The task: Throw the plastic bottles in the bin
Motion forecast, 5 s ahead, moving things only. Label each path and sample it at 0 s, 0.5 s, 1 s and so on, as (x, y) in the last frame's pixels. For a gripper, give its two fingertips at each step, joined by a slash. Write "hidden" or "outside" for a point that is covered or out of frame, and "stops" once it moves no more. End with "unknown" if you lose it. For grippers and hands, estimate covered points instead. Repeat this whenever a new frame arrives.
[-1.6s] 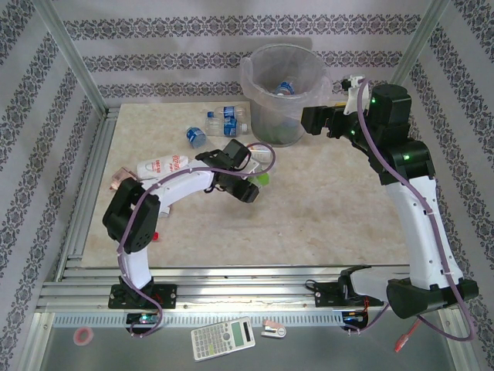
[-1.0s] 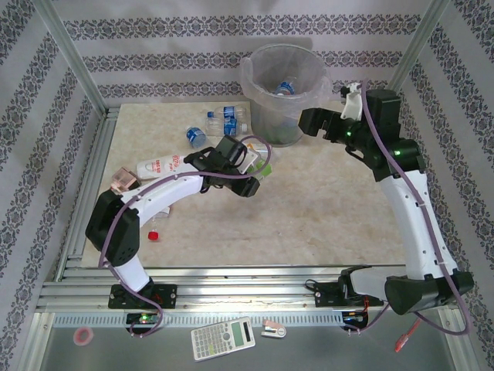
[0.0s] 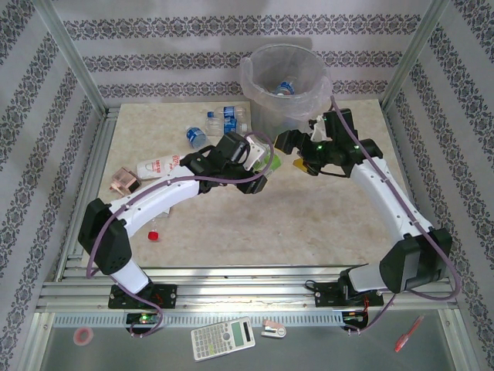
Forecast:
green-label plastic bottle: (271, 162) (273, 162) (274, 162) (276, 158) (281, 134) (296, 97) (328, 50) (362, 20) (358, 23) (323, 44) (289, 65)
robot's left gripper: (251, 173)/(262, 182) (254, 172)/(265, 181) (254, 173)/(266, 182) (251, 169)/(270, 184) (248, 163)/(270, 180) (240, 147)/(265, 165) (230, 147)/(257, 162) (222, 150)/(250, 161) (217, 150)/(246, 158) (210, 152)/(240, 158) (197, 159)/(227, 158)
robot's right gripper: (276, 147)/(293, 163) (272, 148)/(287, 162) (273, 150)/(283, 159) (274, 149)/(283, 157) (279, 127)/(288, 135) (301, 87)/(311, 92) (334, 37)/(348, 39) (377, 15)/(394, 15) (369, 9)/(386, 9) (296, 57)/(321, 60) (317, 29)/(349, 30)

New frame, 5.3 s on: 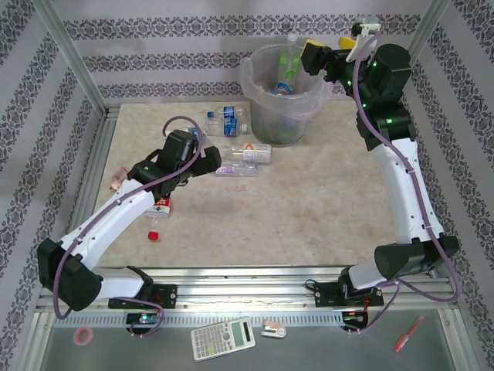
clear bottle with purple label: (234, 169) (234, 169) (234, 169) (234, 169) (234, 169) (234, 170) (230, 177) (224, 180) (220, 167) (227, 159) (235, 153)
robot's left gripper: (186, 164)/(214, 156) (184, 177)/(210, 164) (190, 181)/(213, 165) (202, 184)/(222, 168) (211, 179)/(228, 160) (217, 177)/(232, 160) (218, 180)/(230, 169) (214, 182)/(224, 173) (211, 166)/(222, 159) (216, 142)/(226, 137) (231, 134)/(241, 130)
robot's right gripper: (309, 42)/(340, 41) (307, 61)/(338, 56) (301, 82)/(330, 78) (302, 93)/(331, 88) (300, 103)/(328, 97) (299, 105)/(327, 99) (299, 105)/(326, 99) (297, 106)/(324, 101) (289, 109)/(313, 106) (256, 139)/(270, 137) (247, 158)/(260, 154)

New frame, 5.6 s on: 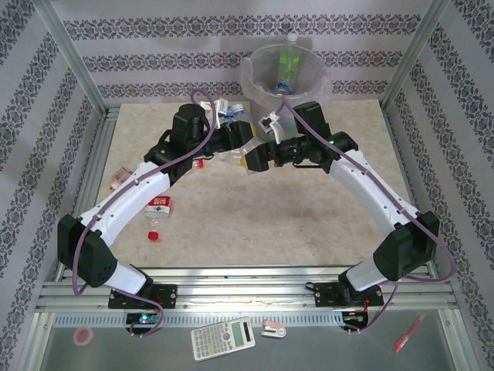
clear bottle with purple label: (245, 145) (254, 125) (263, 105) (272, 84) (298, 35) (342, 10) (340, 5) (301, 41) (280, 82) (281, 92) (281, 92)
robot's left gripper: (245, 133)/(254, 130) (243, 130)/(258, 126) (216, 120)/(236, 113) (207, 133)/(226, 126) (207, 138)/(227, 130) (206, 142)/(226, 132) (204, 147)/(224, 137) (203, 155)/(223, 144) (207, 164)/(227, 151) (215, 173)/(235, 158) (218, 175)/(237, 158)
robot's right gripper: (242, 163)/(253, 158) (244, 159)/(252, 156) (246, 152)/(256, 148) (265, 115)/(275, 112) (281, 67)/(293, 62) (319, 23)/(335, 15) (330, 14)/(346, 8) (280, 55)/(303, 55) (293, 49)/(321, 48) (292, 95)/(319, 90) (298, 124)/(324, 115)

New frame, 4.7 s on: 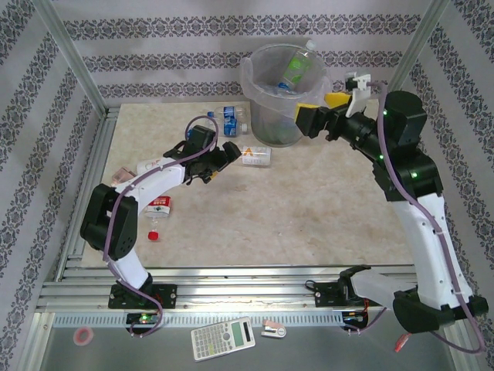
bottle with white and orange label: (247, 155) (247, 155) (247, 155) (248, 153) (250, 150) (244, 158) (236, 167) (234, 170) (250, 160) (266, 150) (274, 150)
robot's left gripper: (217, 172)/(237, 156) (219, 173)/(238, 156) (225, 170)/(243, 152) (229, 167)/(247, 149) (234, 162)/(250, 143) (235, 163)/(250, 148) (230, 172)/(242, 162) (227, 171)/(239, 163) (241, 153)/(254, 149) (267, 150)/(278, 151) (276, 155)/(286, 157)
robot's right gripper: (298, 106)/(324, 98) (300, 134)/(325, 125) (298, 143)/(324, 135) (298, 145)/(324, 137) (298, 147)/(324, 138) (298, 147)/(323, 139) (296, 145)/(321, 137) (290, 141)/(314, 135) (284, 137)/(307, 135) (275, 133)/(295, 134) (271, 136)/(290, 138)

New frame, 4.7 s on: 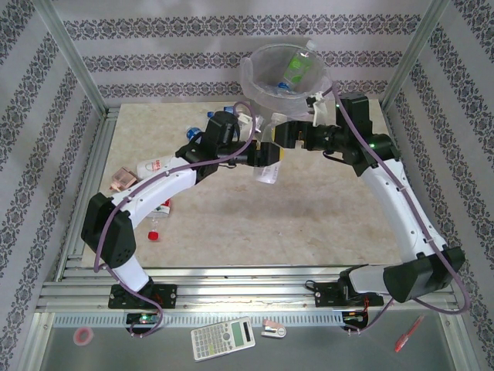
bottle with white and orange label: (272, 149) (276, 151) (279, 151) (280, 150) (283, 147) (291, 132) (301, 109) (309, 70) (347, 22) (362, 10) (328, 9)
robot's left gripper: (272, 153)/(282, 154) (277, 154)/(287, 156) (280, 155)/(290, 157) (280, 153)/(293, 157) (280, 149)/(297, 155) (266, 151)/(283, 154) (246, 150)/(264, 150) (239, 150)/(258, 149) (233, 153)/(253, 150) (226, 154)/(246, 151) (216, 159)/(237, 155)
robot's right gripper: (273, 134)/(292, 135) (271, 137)/(289, 139) (271, 135)/(286, 138) (271, 133)/(283, 136) (274, 130)/(287, 132) (285, 115)/(299, 118) (296, 90)/(310, 92) (306, 51)/(322, 52) (348, 4)/(370, 4) outside outside

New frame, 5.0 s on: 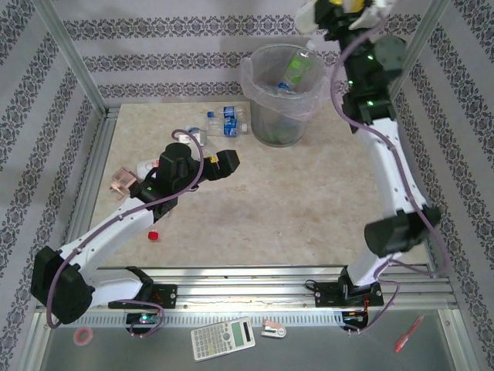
green-label plastic bottle: (298, 66) (304, 73) (306, 78) stops
bottle with white and orange label: (328, 9) (286, 76) (287, 81) stops
robot's left gripper: (216, 159)/(237, 155) (204, 161)/(227, 156) (200, 166)/(223, 158) (189, 168)/(212, 155) (181, 170)/(203, 154) (189, 157)/(212, 145) (194, 151)/(216, 141) (192, 157)/(214, 149) (195, 152)/(216, 145) (195, 153)/(212, 149) (193, 158)/(208, 155)
robot's right gripper: outside (307, 27)/(336, 28) (313, 26)/(344, 23) (311, 32)/(341, 27) (303, 56)/(331, 48) (294, 86)/(321, 76) (301, 103)/(330, 93) (302, 108)/(331, 98) (301, 109)/(329, 100) stops

